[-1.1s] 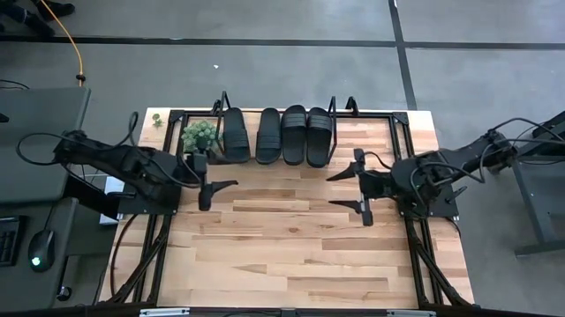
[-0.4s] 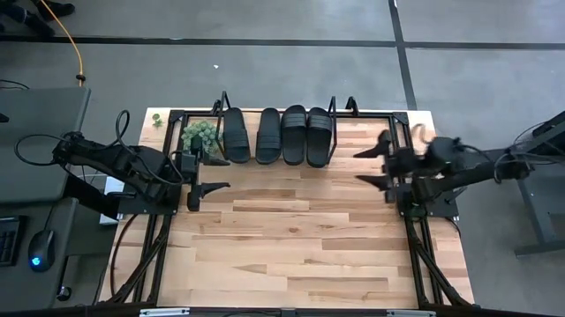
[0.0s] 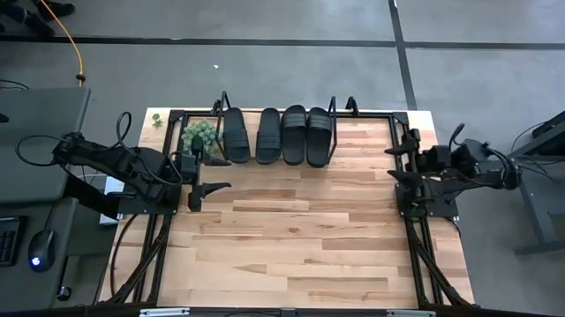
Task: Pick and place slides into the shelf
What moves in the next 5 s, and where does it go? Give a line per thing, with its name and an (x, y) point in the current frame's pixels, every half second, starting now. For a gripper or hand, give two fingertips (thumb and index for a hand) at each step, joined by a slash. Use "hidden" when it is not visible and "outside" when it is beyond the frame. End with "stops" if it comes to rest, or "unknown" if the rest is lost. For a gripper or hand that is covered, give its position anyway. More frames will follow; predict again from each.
robot's left gripper: (231, 165)/(231, 183) (218, 161)/(217, 179) (205, 158)/(204, 175) (204, 165)/(201, 181) (209, 175)/(204, 191) (212, 181)/(207, 197) (215, 183)/(210, 199) (216, 184)/(211, 200) (221, 187)/(218, 202) stops
robot's right gripper: (385, 171)/(382, 152) (397, 171)/(395, 152) (393, 173)/(390, 155) (384, 177)/(381, 160) (378, 181)/(374, 164) (377, 187)/(372, 171) (374, 189)/(369, 173) (367, 186)/(364, 171) (356, 197)/(354, 182) stops

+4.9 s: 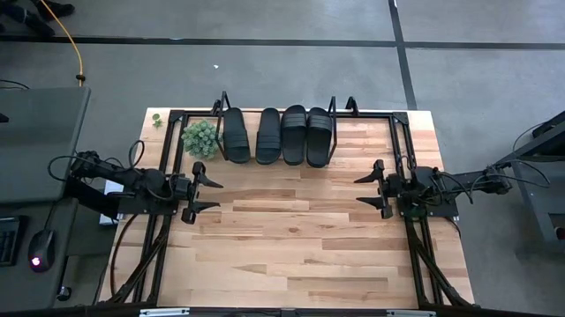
human hand: outside outside outside outside outside outside outside outside (1, 262)/(16, 246) (11, 256)/(26, 240) (19, 251)/(34, 235)

